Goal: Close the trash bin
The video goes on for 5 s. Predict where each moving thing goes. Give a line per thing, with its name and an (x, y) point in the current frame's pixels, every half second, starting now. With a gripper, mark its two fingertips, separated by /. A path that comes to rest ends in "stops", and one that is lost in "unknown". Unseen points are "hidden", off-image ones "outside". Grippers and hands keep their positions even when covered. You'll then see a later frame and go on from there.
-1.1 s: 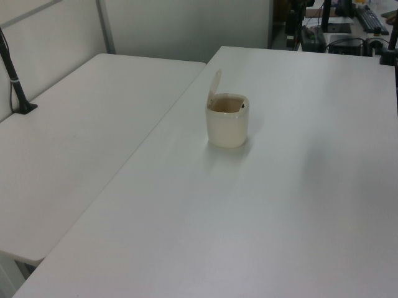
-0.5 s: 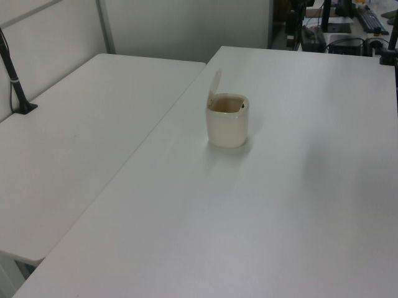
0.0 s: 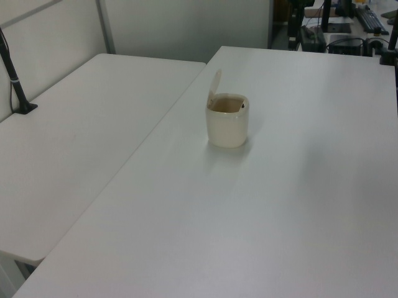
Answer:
cream trash bin lid: (215, 88) (215, 88) (215, 88) (215, 88) (215, 88) (218, 90) (225, 98) (227, 104) stops
gripper: (295, 40)/(292, 48) (291, 49)/(291, 49) (256, 56)/(256, 56) (218, 54)/(218, 54) (209, 70)/(209, 71) (218, 80)/(218, 80) (230, 91)/(230, 91) (236, 102)/(236, 102) (236, 101)/(236, 101) (249, 79)/(249, 80) (284, 54)/(283, 55)

